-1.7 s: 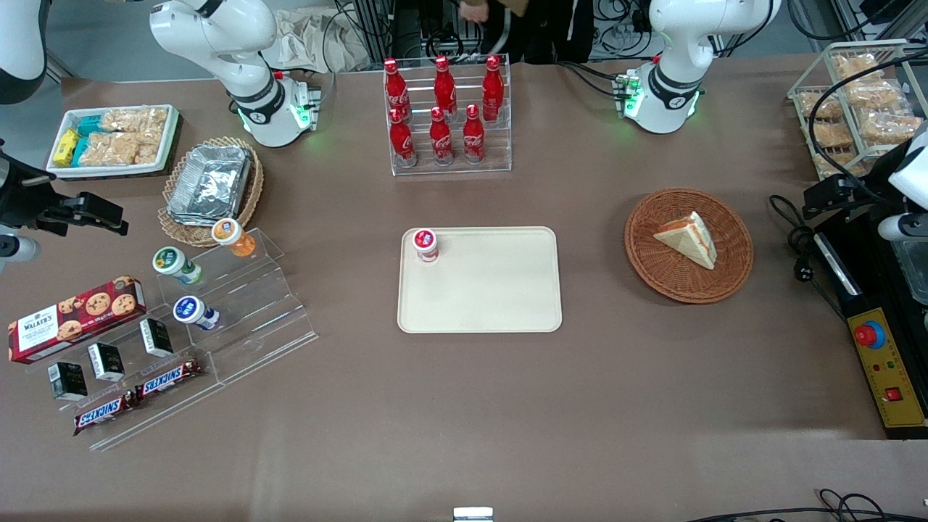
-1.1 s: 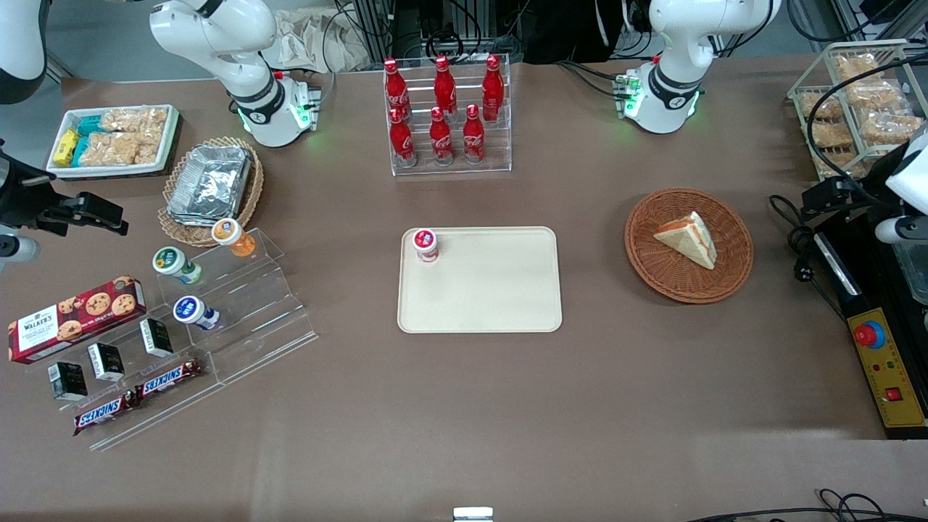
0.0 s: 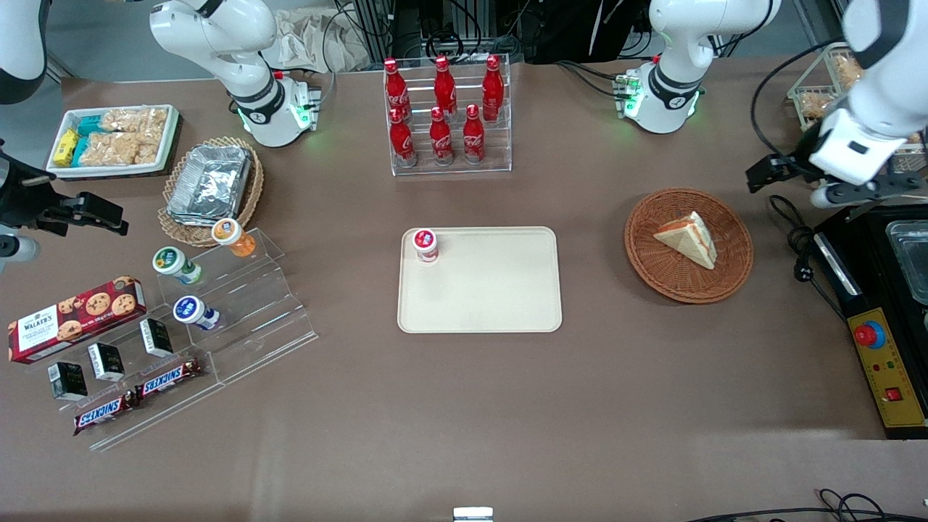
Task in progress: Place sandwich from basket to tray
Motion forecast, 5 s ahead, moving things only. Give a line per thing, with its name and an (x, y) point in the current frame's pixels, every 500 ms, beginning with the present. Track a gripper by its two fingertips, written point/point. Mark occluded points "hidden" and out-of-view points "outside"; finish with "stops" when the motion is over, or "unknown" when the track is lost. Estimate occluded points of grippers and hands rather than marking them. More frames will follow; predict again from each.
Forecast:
triangular sandwich: (690, 239) (690, 239) (690, 239) (690, 239) (690, 239) (690, 239) (690, 239) (690, 239) (696, 239) stops
gripper: (751, 189)/(800, 179) (717, 206)/(755, 185) (699, 233)/(724, 205) (682, 242)/(700, 211) (676, 245)/(693, 214) (673, 246)/(689, 214) (677, 247)/(690, 216) (678, 245)/(687, 221) (685, 240)/(689, 229) (701, 230)/(706, 218) (704, 227)/(713, 216)

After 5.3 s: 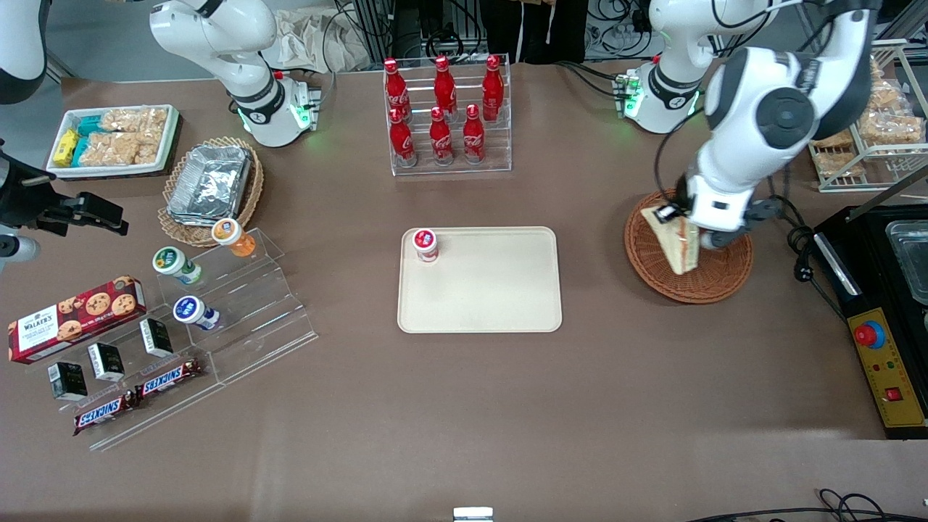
triangular sandwich: (674, 236) (615, 240) (582, 253) (562, 268) (548, 273) stops
gripper: (666, 220)/(678, 212) (607, 219)/(620, 214) (573, 231)/(586, 227) (554, 248)/(568, 246) (541, 252)/(555, 250) (538, 256)/(553, 254) (531, 258)/(560, 253) (528, 263)/(566, 255) (562, 254)/(606, 244) (648, 245)/(699, 239) (732, 239)/(786, 239)

